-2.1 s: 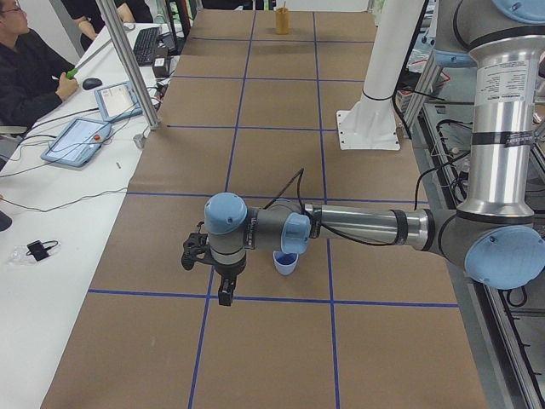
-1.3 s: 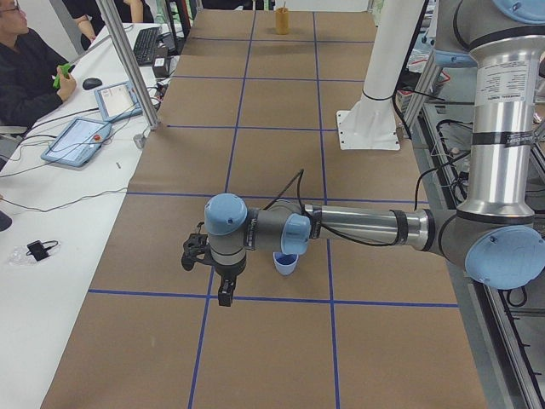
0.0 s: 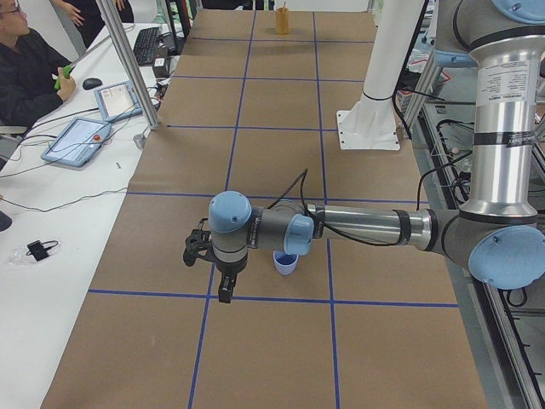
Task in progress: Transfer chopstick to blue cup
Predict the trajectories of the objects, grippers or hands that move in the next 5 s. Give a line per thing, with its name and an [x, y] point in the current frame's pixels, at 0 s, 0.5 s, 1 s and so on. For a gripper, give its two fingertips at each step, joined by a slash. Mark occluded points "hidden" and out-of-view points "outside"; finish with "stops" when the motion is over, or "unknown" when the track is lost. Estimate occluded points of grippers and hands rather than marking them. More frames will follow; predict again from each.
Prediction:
robot's left gripper: [227, 297]/[235, 266] [244, 302]/[249, 271] [266, 293]/[267, 263] [279, 285]/[282, 257] [283, 278]/[286, 250] [287, 277]/[290, 250] [286, 281]/[289, 255] [283, 283]/[286, 257] [282, 276]/[283, 262] [278, 246]/[278, 244] [249, 196]/[249, 195]

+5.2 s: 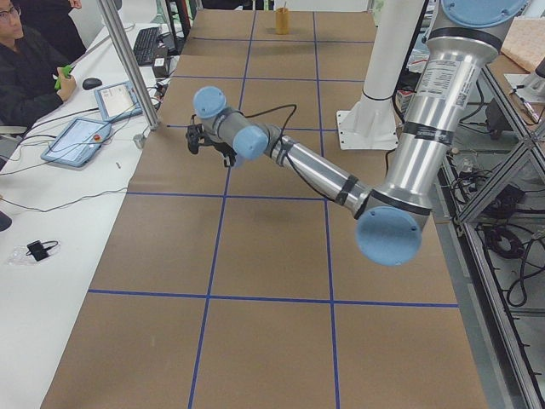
robot's left gripper: [235, 168]/[235, 167] [240, 124]/[240, 123] [246, 113]/[246, 113] [250, 116]/[250, 116] [253, 120]/[252, 118] [252, 117]/[251, 108] [245, 115]/[242, 99] stops
robot's right gripper: [273, 5]/outside [272, 5]/outside [269, 4]/outside [269, 4]/outside [269, 3]/outside [268, 3]/outside [273, 1]/outside [278, 3]/outside [281, 3]/outside [283, 5]/[287, 1] [283, 5]/[286, 3]

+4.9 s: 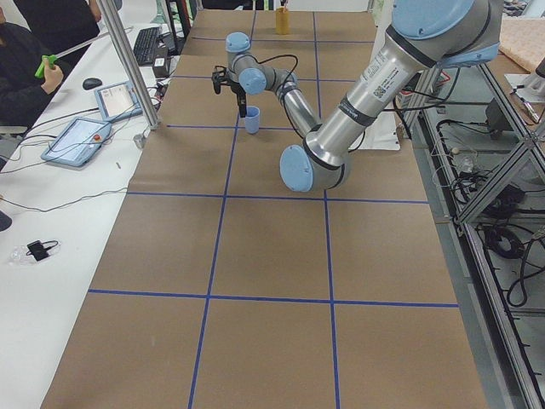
pink chopstick: [283, 16] [283, 16] [283, 16] [283, 16] [282, 16] [278, 17] [275, 17] [275, 17] [276, 16] [272, 15] [266, 14]
tan wooden cup: [282, 21] [282, 21] [282, 21] [282, 21] [281, 21] [276, 23] [271, 25] [271, 24] stops
robot's right gripper: [283, 5]/[286, 2] [283, 6]/[286, 3] [283, 6]/[286, 3] [283, 6]/[286, 4] [283, 6]/[286, 4] [284, 6]/[285, 5] [284, 5]/[284, 5] [284, 5]/[285, 4] [286, 1]/[287, 1] outside outside

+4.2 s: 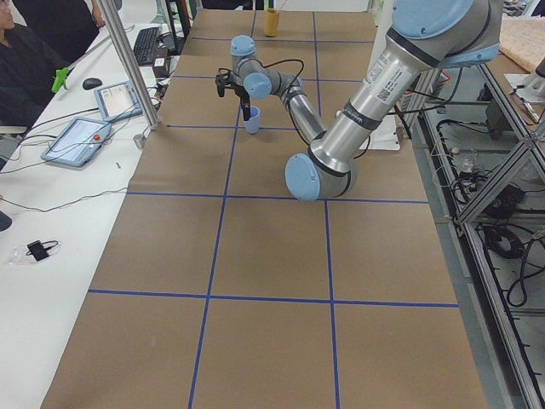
pink chopstick: [276, 16] [270, 15] [264, 13] [259, 12] [257, 13] [256, 13] [247, 18] [237, 34] [251, 62] [256, 80] [258, 93]
robot's left gripper: [246, 120]/[244, 103] [246, 120]/[244, 103] [246, 121]/[244, 104] [246, 122]/[244, 105] [244, 125]/[242, 108] [228, 140]/[228, 122] [215, 156]/[217, 137] [206, 179]/[211, 158] [201, 190]/[207, 168] [201, 193]/[207, 172] [201, 195]/[206, 173]
robot's right gripper: outside outside outside outside outside outside outside [245, 14]/[246, 14] [259, 46]/[261, 45] [270, 66]/[271, 66] [271, 80]/[272, 79]

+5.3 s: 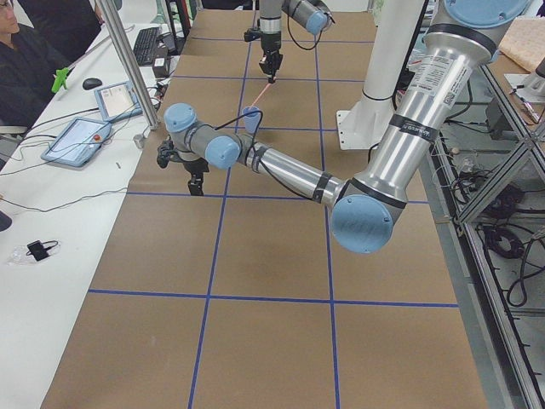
pink chopstick: [258, 98] [258, 103] [257, 108] [257, 111] stops
robot's left gripper: [201, 195]/[206, 173] [200, 195]/[205, 173] [199, 195]/[204, 173] [199, 193]/[204, 171] [197, 191]/[203, 169] [183, 214]/[192, 190] [167, 251]/[181, 224] [175, 276]/[190, 247] [183, 286]/[197, 256] [192, 295]/[203, 264] [190, 296]/[201, 265]
robot's right gripper: [270, 84]/[272, 83] [270, 89]/[271, 89] [268, 93]/[269, 93] [258, 89]/[268, 84] [241, 67]/[254, 62] [239, 37]/[247, 32] [253, 15]/[255, 8] [259, 9]/[260, 1] [262, 6]/outside [265, 6]/outside [269, 7]/outside

